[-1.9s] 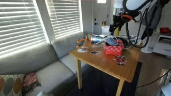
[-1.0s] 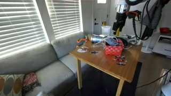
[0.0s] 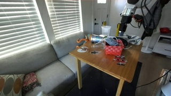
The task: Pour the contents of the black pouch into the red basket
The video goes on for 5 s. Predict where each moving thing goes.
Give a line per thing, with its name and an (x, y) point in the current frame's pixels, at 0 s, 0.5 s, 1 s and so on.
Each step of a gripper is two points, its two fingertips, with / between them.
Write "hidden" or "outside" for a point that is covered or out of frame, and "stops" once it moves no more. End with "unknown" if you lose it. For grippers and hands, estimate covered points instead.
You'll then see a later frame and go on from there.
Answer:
black zippered pouch: (119, 42) (119, 42) (119, 42) (119, 41) (119, 40) (118, 39) (118, 36) (118, 31) (117, 27) (115, 27) (117, 28)
gripper: (122, 36)/(119, 36) (121, 39)/(119, 37) (120, 40)/(118, 39) (119, 39)/(118, 38) (118, 37)/(118, 37) (118, 35)/(118, 35) (119, 31)/(119, 31) (119, 25)/(119, 25) (119, 20)/(118, 20) (116, 20)/(116, 20) (118, 21)/(118, 21)

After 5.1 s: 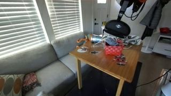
black zippered pouch: (118, 28) (118, 28) (116, 27) (115, 27) (114, 30) (112, 36) (112, 39) stops
gripper: (119, 21)/(119, 21) (118, 22)/(118, 22) (118, 20)/(119, 19) (116, 21)/(116, 20) (115, 23)/(115, 23) (113, 30)/(113, 30) (111, 34)/(111, 31) (111, 35)/(112, 27) (114, 32)/(116, 24) (115, 34)/(116, 29) (113, 38)/(113, 35)

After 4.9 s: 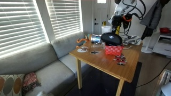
black zippered pouch: (112, 39) (113, 39) (113, 39) (114, 40) (113, 40) (113, 40) (111, 35) (110, 31) (108, 28) (108, 22) (109, 22)
gripper: (113, 38)/(113, 34) (112, 40)/(112, 38) (113, 41)/(113, 39) (113, 43)/(112, 41) (113, 44)/(113, 43) (113, 45)/(113, 44) (113, 39)/(113, 38) (112, 36)/(112, 35) (109, 31)/(109, 31) (108, 26)/(108, 26) (109, 27)/(109, 27)

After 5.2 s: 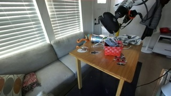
black zippered pouch: (110, 23) (108, 19) (109, 12) (112, 9) (113, 9) (114, 7) (114, 6) (110, 10) (108, 16) (108, 23) (109, 32)
wooden block: hidden hidden hidden (113, 41) (117, 44) stops
wooden block: hidden hidden hidden hidden hidden hidden (114, 35) (102, 47) (94, 53) (93, 54) (93, 54)
gripper: (109, 27)/(109, 27) (106, 24)/(106, 24) (105, 19)/(106, 19) (107, 17)/(108, 16) (108, 17)/(109, 16) (108, 15)/(108, 14) (108, 14)/(109, 14) (105, 19)/(105, 19) (106, 19)/(106, 19) (108, 24)/(108, 24) (112, 35)/(112, 35)

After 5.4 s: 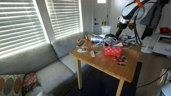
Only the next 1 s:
gripper: (117, 38)/(116, 39) (117, 33)/(115, 35) (124, 30)/(121, 32)

